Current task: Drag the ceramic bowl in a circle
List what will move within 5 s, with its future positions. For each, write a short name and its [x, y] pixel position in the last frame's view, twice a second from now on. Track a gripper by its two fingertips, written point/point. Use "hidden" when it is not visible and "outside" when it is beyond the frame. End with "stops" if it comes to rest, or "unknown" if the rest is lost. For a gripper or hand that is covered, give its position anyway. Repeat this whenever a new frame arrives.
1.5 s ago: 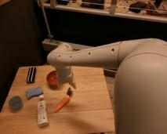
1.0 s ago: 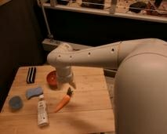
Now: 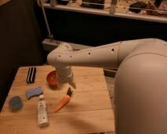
robot's right gripper: [59, 88]/[75, 86] [59, 88]/[75, 86] [59, 87]/[75, 85] [59, 80]/[74, 78] [59, 76]/[73, 74] [57, 75]/[70, 72] [56, 76]/[69, 73] [57, 78]/[69, 75] [61, 78]/[65, 77] [62, 76]/[63, 75] [60, 73]/[61, 73]

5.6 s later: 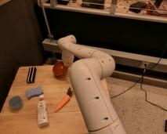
red ceramic bowl: [61, 69] [75, 71] [75, 81] [62, 85] [52, 85] [48, 80] [53, 73] [63, 70] [70, 76] [72, 81] [60, 85]
orange toy carrot: [64, 101] [64, 101] [64, 101] [60, 105] [60, 106] [60, 106] [60, 106] [60, 106] [60, 106] [60, 107] [59, 108]
robot's right gripper: [72, 65]/[73, 65] [86, 72]/[86, 72] [78, 82]/[79, 81] [66, 82]/[66, 82] [57, 80]/[58, 79] [54, 73]/[54, 73] [60, 68]/[61, 67] [75, 66]/[75, 66] [86, 69]/[87, 69] [78, 81]/[79, 81] [60, 85]/[61, 84]

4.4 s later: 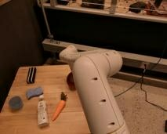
red ceramic bowl: [75, 80] [62, 85] [49, 89] [52, 82] [55, 74] [60, 77] [65, 81] [67, 86] [51, 90] [51, 82] [50, 75]
orange toy carrot: [60, 106] [59, 108] [58, 109] [58, 109] [58, 109] [58, 109] [58, 109] [58, 110] [58, 111] stops
robot's right gripper: [81, 79]/[82, 79] [64, 85]/[65, 84] [54, 83]/[54, 82] [52, 75]/[52, 74] [61, 69]/[61, 69] [80, 69]/[81, 69] [83, 75]/[84, 75] [69, 85]/[70, 84] [55, 83]/[56, 82] [55, 75]/[56, 75] [61, 67]/[62, 66]

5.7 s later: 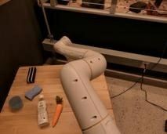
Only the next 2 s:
robot's right gripper: [81, 67]/[81, 66] [84, 69]/[84, 69] [74, 78]/[75, 77] [62, 82]/[62, 81] [55, 75]/[56, 74]

